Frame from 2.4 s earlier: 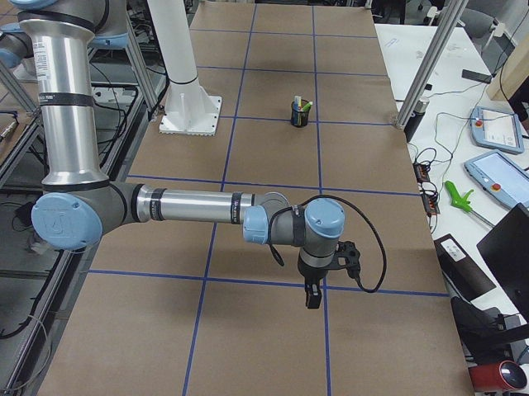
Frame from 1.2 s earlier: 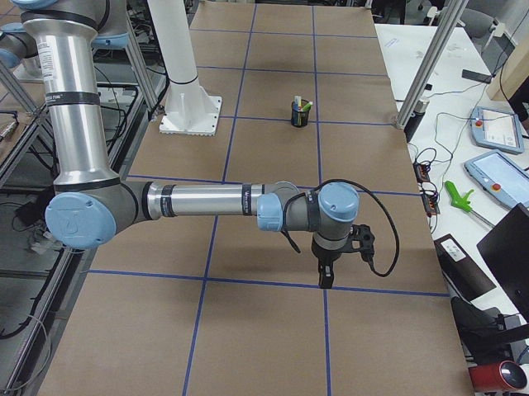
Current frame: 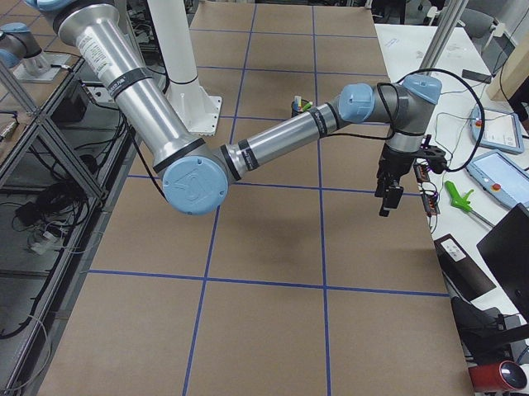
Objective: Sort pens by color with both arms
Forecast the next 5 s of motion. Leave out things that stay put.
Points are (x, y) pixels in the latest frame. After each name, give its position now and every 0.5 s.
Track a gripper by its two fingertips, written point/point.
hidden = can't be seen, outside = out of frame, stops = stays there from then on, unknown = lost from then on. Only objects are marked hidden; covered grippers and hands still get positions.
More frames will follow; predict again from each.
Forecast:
robot's left gripper: outside/(335, 3) outside/(336, 4) outside/(335, 1) outside/(334, 0) outside outside (323, 1)/(325, 7) (322, 3)/(325, 9) (322, 3)/(325, 9) (320, 9)/(323, 15) (318, 17)/(322, 22)
robot's right gripper: (376, 190)/(380, 209) (350, 132)/(354, 151) (326, 103)/(336, 120) (300, 96)/(315, 108) (283, 92)/(296, 102) (290, 92)/(301, 100) (297, 94)/(308, 100) (294, 95)/(304, 100) (291, 97)/(302, 102) (294, 96)/(302, 100) (296, 96)/(303, 100)

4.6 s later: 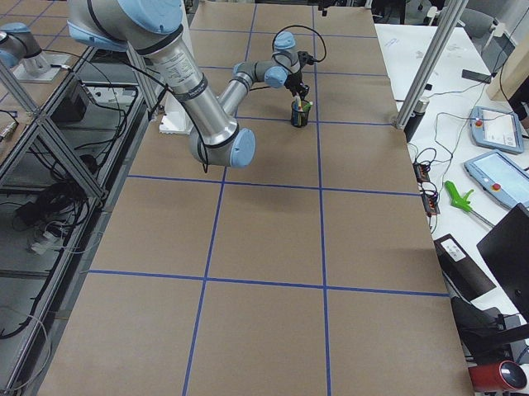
blue pen: (298, 110) (298, 110) (298, 110) (298, 109) (299, 107) (299, 105) (305, 105) (316, 117) (324, 128) (324, 138) (323, 149)
robot's left gripper: (320, 11)/(323, 16) (318, 18)/(322, 23) (317, 21)/(321, 26) (316, 22)/(321, 27) (316, 24)/(321, 30) (315, 28)/(321, 34) (312, 35)/(320, 40) (308, 43)/(320, 48) (300, 68)/(314, 72) (292, 91)/(309, 94) (296, 104)/(314, 104)
robot's right gripper: (295, 96)/(302, 100) (296, 96)/(303, 100) (296, 97)/(303, 101) (298, 99)/(302, 101) (301, 99)/(304, 100) (303, 94)/(306, 96) (309, 81)/(312, 83) (331, 75)/(334, 78) (334, 122)/(334, 126) (341, 147)/(340, 150) (336, 148)/(336, 151)

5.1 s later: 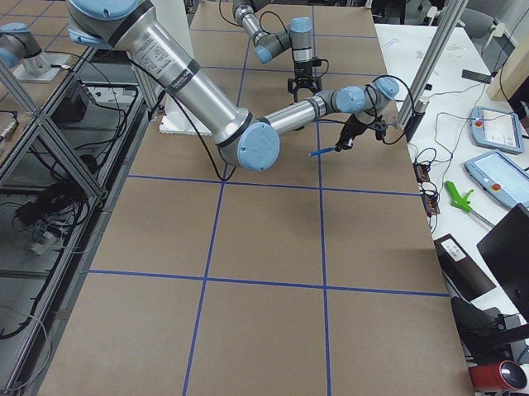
blue pen: (323, 151) (317, 154) (312, 158) (312, 164) (312, 164) (312, 164) (312, 164) (312, 164) (312, 164) (312, 164) hidden
red and white marker: hidden hidden hidden hidden (298, 116) (300, 112) (303, 108) (305, 104) (311, 101) (316, 100) (315, 115)
black mesh pen cup: (297, 117) hidden hidden hidden (297, 117) hidden hidden hidden hidden (308, 119) (308, 119)
robot's left gripper: (296, 106)/(313, 107) (290, 114)/(306, 115) (290, 116)/(303, 116) (294, 114)/(305, 114) (296, 113)/(306, 113) (297, 114)/(304, 114) (299, 113)/(302, 113) (303, 104)/(306, 105) (305, 97)/(309, 97) (315, 94)/(318, 94) (320, 110)/(322, 110)
robot's right gripper: (335, 147)/(335, 150) (328, 152)/(328, 155) (324, 155)/(324, 158) (325, 153)/(325, 160) (342, 155)/(340, 171) (363, 168)/(358, 187) (392, 169)/(386, 190) (405, 168)/(400, 189) (397, 168)/(391, 190) (390, 186)/(383, 210) (397, 208)/(389, 234)

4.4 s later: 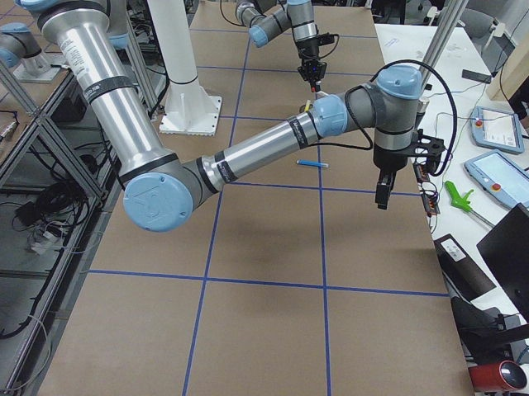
red and white marker: (316, 98) (315, 113) (315, 127) (314, 139) (314, 139) (314, 139) hidden hidden hidden (320, 148) (320, 148)
robot's left gripper: (314, 93)/(317, 93) (320, 107)/(322, 107) (313, 127)/(314, 127) (309, 136)/(309, 138) (311, 137)/(311, 139) (311, 127)/(312, 134) (322, 102)/(323, 107) (326, 73)/(329, 78) (322, 60)/(325, 63) (320, 52)/(324, 54) (321, 50)/(324, 54)
robot's right gripper: (391, 182)/(384, 205) (396, 205)/(388, 231) (400, 214)/(391, 241) (400, 216)/(391, 242) (400, 213)/(391, 239) (397, 207)/(389, 234) (391, 205)/(380, 232) (373, 191)/(360, 213) (347, 141)/(333, 156) (321, 116)/(307, 126) (323, 107)/(307, 113)

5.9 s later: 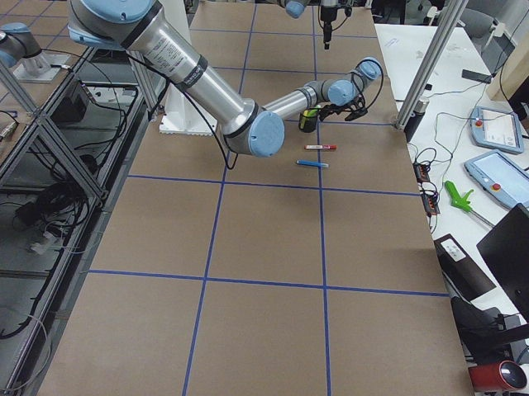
robot's right gripper: (332, 112)/(318, 118) (323, 107)/(311, 113) (317, 107)/(306, 112) (317, 106)/(308, 110) (321, 108)/(312, 113) stops

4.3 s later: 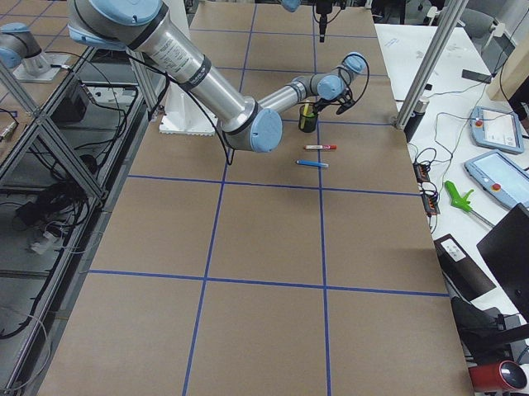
green pen: (311, 115) (315, 110) (319, 105) (324, 104) (330, 115) (336, 126) (334, 127) (329, 124) (325, 124) (326, 131) (326, 138)
robot's left gripper: (322, 38)/(321, 43) (322, 37)/(321, 43) (321, 36)/(320, 41) (320, 36)/(320, 42) (323, 46)/(325, 51) (324, 63)/(329, 70) (322, 79)/(328, 86) (316, 92)/(324, 100) (311, 99)/(318, 106) (309, 102)/(315, 108) (310, 104)/(313, 108)
robot's right gripper: (317, 112)/(314, 114) (317, 111)/(314, 113) (321, 105)/(318, 107) (335, 93)/(332, 95) (340, 101)/(337, 102) (346, 124)/(344, 126) (346, 131)/(344, 134) (340, 122)/(339, 124) (333, 115)/(332, 118) (326, 118)/(326, 121) (326, 117)/(325, 124)

